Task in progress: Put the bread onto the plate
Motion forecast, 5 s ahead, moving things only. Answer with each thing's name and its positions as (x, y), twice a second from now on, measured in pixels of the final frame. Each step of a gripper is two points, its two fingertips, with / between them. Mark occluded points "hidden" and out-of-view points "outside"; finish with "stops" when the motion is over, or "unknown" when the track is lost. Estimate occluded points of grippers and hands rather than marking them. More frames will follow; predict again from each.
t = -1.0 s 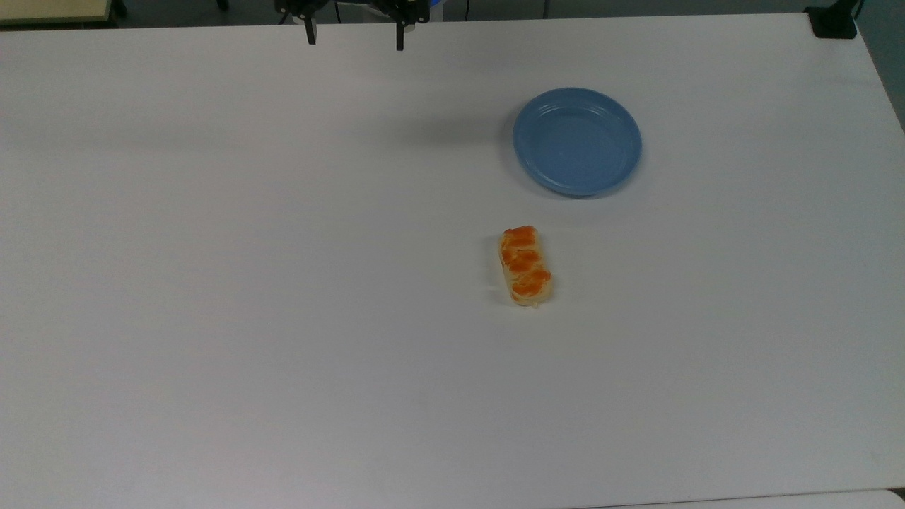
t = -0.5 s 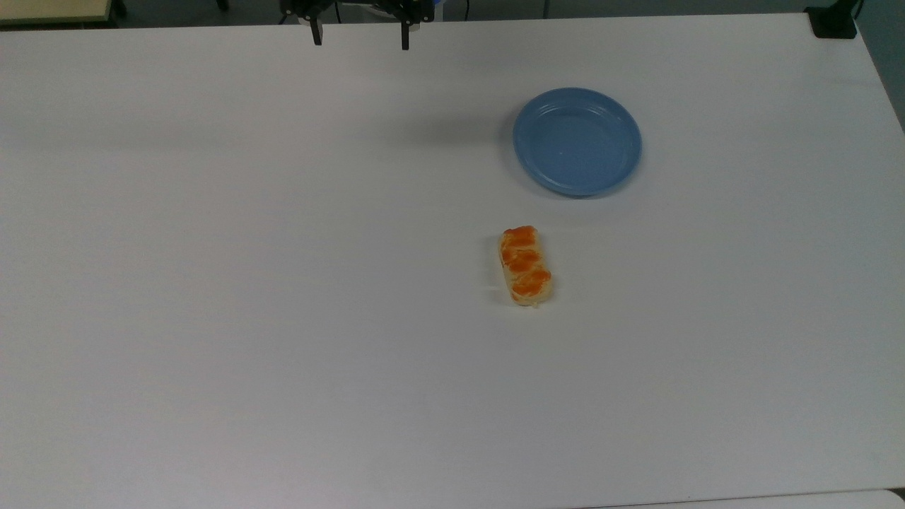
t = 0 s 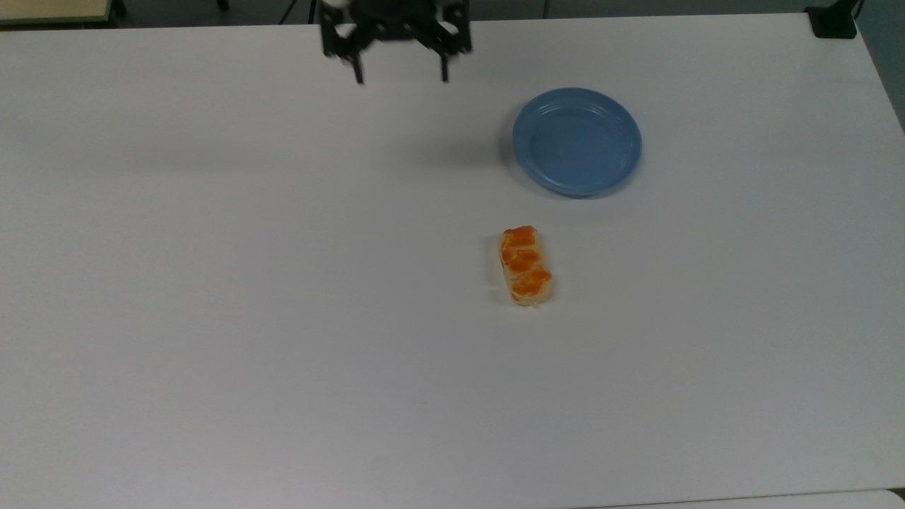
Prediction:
golden bread roll: (525, 266) (525, 266) (524, 266) (521, 268) (522, 232) (550, 155) (566, 137) stops
gripper: (366, 78)/(443, 76) (469, 202)/(535, 202) (487, 259)/(546, 258) (503, 263)/(535, 263) (511, 240)/(527, 240) (550, 141)/(564, 139) (559, 124)/(579, 122) (548, 133)/(598, 127) (501, 129)/(565, 130) (372, 84)/(445, 83) (338, 51)/(415, 53)

